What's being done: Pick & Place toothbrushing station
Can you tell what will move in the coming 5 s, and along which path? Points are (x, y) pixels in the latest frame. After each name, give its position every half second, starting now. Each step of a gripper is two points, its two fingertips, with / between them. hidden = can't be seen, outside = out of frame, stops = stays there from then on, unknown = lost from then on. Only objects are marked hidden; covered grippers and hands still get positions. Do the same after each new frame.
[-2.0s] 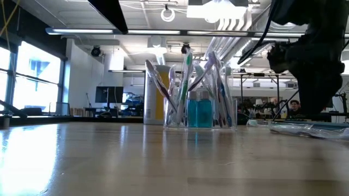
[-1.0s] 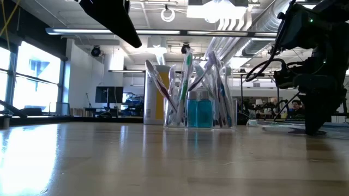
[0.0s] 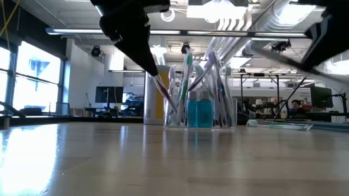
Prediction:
wrapped purple toothbrush: (303, 68) (287, 3) (260, 3) (248, 2) (236, 2) (224, 1) (222, 1) (220, 1) (174, 2) (170, 21) (149, 21)
robot's left gripper: (155, 73)/(155, 75) (159, 26)/(158, 13) outside outside outside outside (217, 1)/outside (221, 11)/outside outside (223, 1)/outside (186, 1)/(186, 0)
robot's right gripper: (299, 71)/(299, 71) outside outside outside outside outside outside outside outside outside (251, 20)/(254, 2)

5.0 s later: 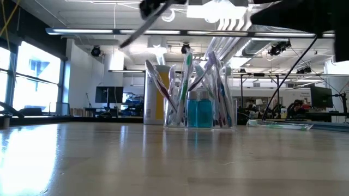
wrapped purple toothbrush: (149, 21) (124, 30) (131, 59) (157, 58) (168, 57) (170, 73) (171, 82) (171, 90) stops
wrapped magenta toothbrush: (164, 90) (164, 90) (164, 90) (170, 88) (173, 88) (170, 89) stops
robot's left gripper: (186, 1)/(186, 0) (138, 13)/(138, 13) (140, 40)/(140, 40) (166, 41)/(166, 41) (174, 39)/(174, 39) (175, 52)/(175, 52) (177, 75)/(177, 75) (177, 81)/(177, 80) (176, 76)/(178, 72) (175, 56)/(177, 51) (163, 22)/(164, 16)
robot's right gripper: (251, 20)/(254, 2) (262, 17)/(266, 4) (248, 24)/(254, 13) (250, 23)/(255, 12) (250, 23)/(255, 12) (249, 24)/(255, 12) (249, 24)/(255, 12) (248, 25)/(253, 13) (248, 25)/(253, 13) (250, 14)/(256, 3) (259, 17)/(255, 22)

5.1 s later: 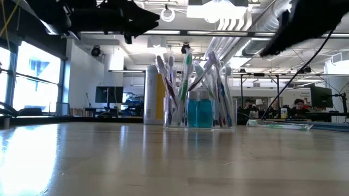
wrapped green toothbrush: (279, 125) (279, 125) (279, 125) (279, 125) (279, 125) (278, 125) (285, 122) (273, 76) (250, 41) (239, 46) (228, 51)
robot's left gripper: (160, 23)/(161, 17) (155, 27)/(155, 19) (155, 22)/(152, 12) (154, 24)/(152, 15) (154, 24)/(152, 15) (154, 25)/(152, 15) (154, 29)/(152, 20) (153, 34)/(151, 24) stops
robot's right gripper: (264, 53)/(261, 54) (287, 94)/(290, 91) (271, 105)/(275, 103) (273, 117)/(276, 115) (272, 123)/(276, 122) (272, 130)/(275, 128) (278, 122)/(278, 122) (266, 74)/(266, 74) (246, 40)/(246, 40) (240, 38)/(240, 38) (225, 45)/(225, 46)

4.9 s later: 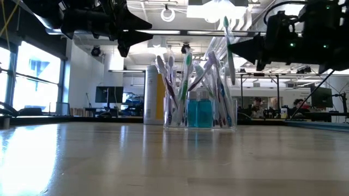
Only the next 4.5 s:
wrapped green toothbrush: (230, 50) (224, 63) (224, 78) (226, 90) stops
robot's left gripper: (153, 36)/(152, 27) (153, 37)/(152, 28) (153, 38)/(151, 29) (153, 38)/(151, 29) (153, 38)/(151, 29) (151, 42)/(150, 33) (133, 37)/(133, 36) (113, 45)/(113, 44) (99, 58)/(99, 58) (90, 64)/(90, 64)
robot's right gripper: (228, 47)/(228, 47) (222, 63)/(222, 63) (222, 77)/(222, 77) (226, 92)/(226, 92) (224, 90)/(226, 93) (232, 75)/(232, 77) (262, 70)/(262, 70) (281, 65)/(281, 65) (291, 32)/(291, 32) (299, 22)/(299, 22)

